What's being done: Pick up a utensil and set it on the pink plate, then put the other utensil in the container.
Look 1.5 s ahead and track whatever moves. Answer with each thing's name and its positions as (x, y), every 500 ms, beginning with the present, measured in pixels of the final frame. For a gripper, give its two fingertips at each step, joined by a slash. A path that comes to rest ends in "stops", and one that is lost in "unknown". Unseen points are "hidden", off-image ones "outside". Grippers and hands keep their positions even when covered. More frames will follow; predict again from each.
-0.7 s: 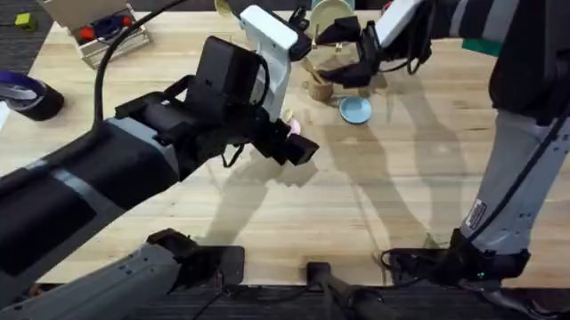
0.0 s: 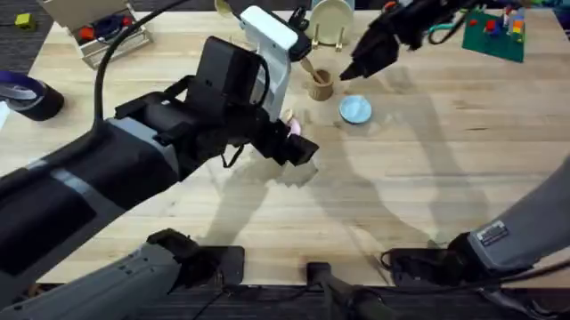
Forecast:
robot's left gripper: (276, 113)/(307, 140) (276, 113)/(307, 140) (271, 97)/(307, 123) (218, 105)/(267, 139)
robot's right gripper: (341, 73)/(352, 54) (380, 83)/(406, 64) (421, 95)/(458, 69) (457, 107)/(507, 72)

